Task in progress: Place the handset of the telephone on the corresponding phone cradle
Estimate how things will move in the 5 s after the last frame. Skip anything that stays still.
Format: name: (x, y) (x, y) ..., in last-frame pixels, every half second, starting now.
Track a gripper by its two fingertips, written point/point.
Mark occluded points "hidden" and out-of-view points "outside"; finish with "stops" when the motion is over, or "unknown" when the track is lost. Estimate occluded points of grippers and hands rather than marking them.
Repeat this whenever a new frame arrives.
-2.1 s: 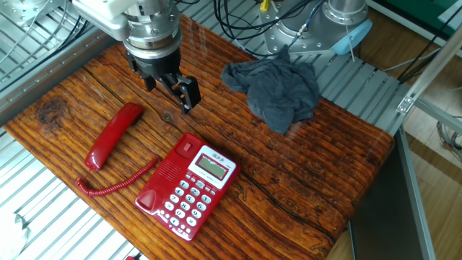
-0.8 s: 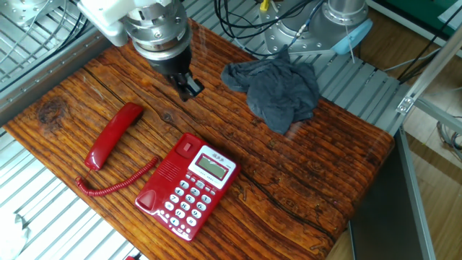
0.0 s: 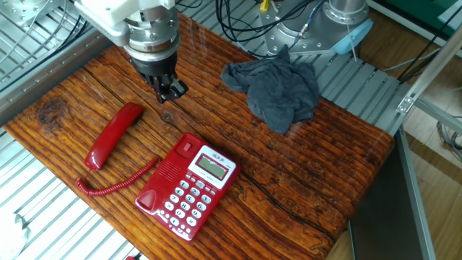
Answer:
gripper: (163, 97)/(163, 97) (163, 95)/(163, 95) (166, 96)/(165, 96) (159, 91)/(158, 91) (141, 92)/(139, 91) (126, 98)/(122, 95) (121, 106)/(114, 102) (120, 113)/(108, 106) (120, 114)/(106, 107) (121, 118)/(106, 111) (119, 123)/(103, 116)

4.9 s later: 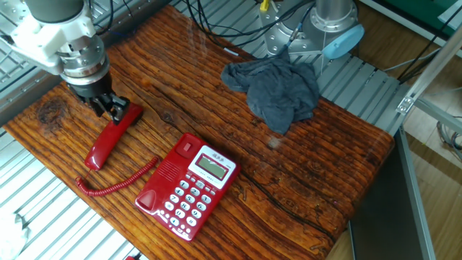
gripper: (119, 121)/(103, 114) (119, 128)/(103, 121) (120, 129)/(103, 122) (115, 124)/(99, 117) (112, 126)/(95, 118) (120, 129)/(104, 121) (120, 129)/(102, 120) (122, 134)/(103, 123) (120, 135)/(100, 125) (120, 137)/(101, 127) (123, 137)/(105, 127)

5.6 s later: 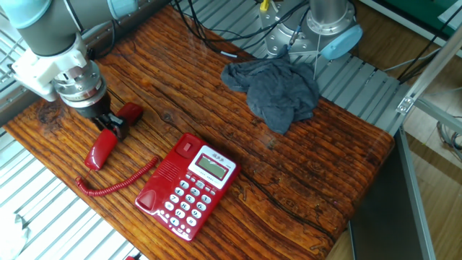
red telephone handset: (113, 135) (113, 135) (112, 134) (114, 133) (117, 133) (120, 134) (123, 136) (126, 142) (125, 142) (121, 143) (117, 145)
gripper: (123, 139)/(106, 129) (122, 140)/(108, 131) (121, 139)/(109, 132) (122, 138)/(111, 130) (124, 135)/(113, 128) (128, 137)/(117, 129) (130, 140)/(120, 132) (133, 146)/(124, 137) (133, 146)/(124, 138) (128, 146)/(120, 139) (124, 148)/(116, 142)

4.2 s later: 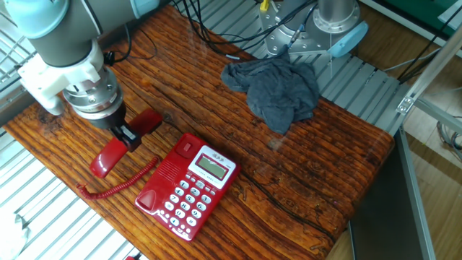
red telephone handset: (124, 142) (118, 144) (118, 145) (122, 149) (130, 157) (137, 162) (144, 167) (148, 170) (152, 172) (156, 172) (160, 172)
gripper: (132, 146)/(124, 138) (126, 147)/(118, 140) (124, 148)/(116, 142) (128, 152)/(120, 146) (135, 161)/(128, 154) (142, 164)/(135, 158) (148, 169)/(142, 163) (153, 174)/(147, 168) (156, 175)/(151, 170) (159, 175)/(154, 171) (163, 174)/(158, 170)

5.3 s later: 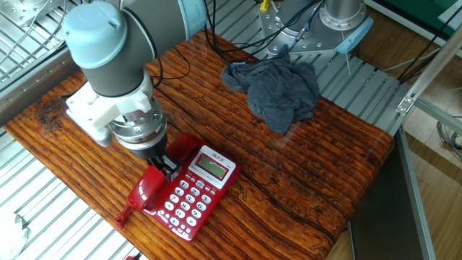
gripper: (165, 173)/(161, 170) (167, 174)/(163, 170) (174, 178)/(158, 164) (175, 182)/(158, 168) (173, 181)/(154, 167) (168, 176)/(148, 162) (164, 169)/(146, 156) (144, 158)/(143, 157) (132, 153)/(132, 153) stops

